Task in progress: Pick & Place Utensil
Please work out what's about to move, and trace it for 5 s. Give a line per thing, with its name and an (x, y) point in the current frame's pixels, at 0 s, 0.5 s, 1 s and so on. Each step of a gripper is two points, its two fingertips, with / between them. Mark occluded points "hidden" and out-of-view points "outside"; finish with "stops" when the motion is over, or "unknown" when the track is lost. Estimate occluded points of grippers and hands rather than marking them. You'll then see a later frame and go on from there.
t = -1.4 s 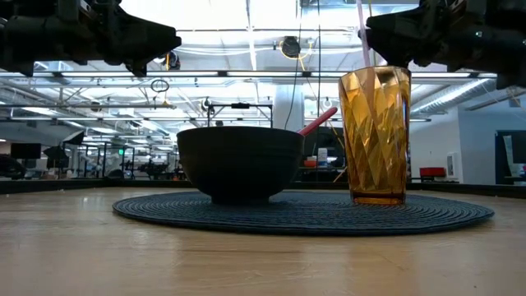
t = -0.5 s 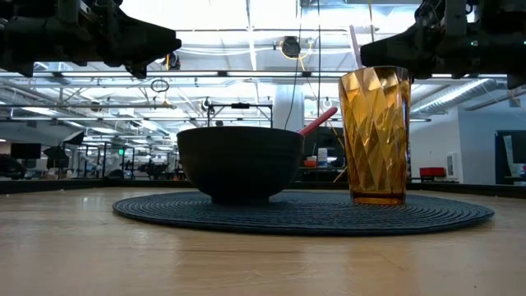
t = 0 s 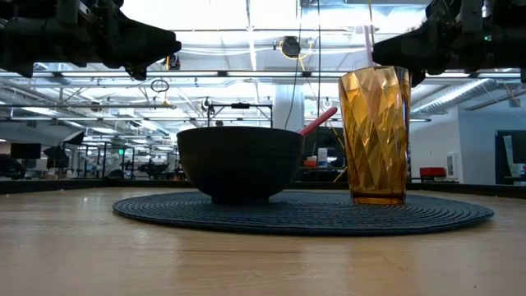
pink drinking straw: (374, 103) (364, 102) (354, 101) (348, 100) stops
robot's left gripper: (180, 43)/(175, 36) (180, 44)/(175, 37) (181, 68)/(178, 65) (163, 75)/(157, 71) (153, 68)/(147, 64) (138, 62)/(131, 58) (127, 61)/(118, 58) (120, 61)/(110, 57) (111, 64)/(98, 60) (110, 42)/(96, 38) (108, 59)/(93, 55)
robot's right gripper: (375, 51)/(371, 59) (384, 63)/(380, 70) (396, 73)/(389, 78) (407, 69)/(400, 74) (423, 72)/(414, 78) (435, 73)/(423, 78) (441, 72)/(426, 77) (441, 67)/(426, 72) (445, 71)/(429, 75) (444, 67)/(429, 72) (445, 74)/(429, 79)

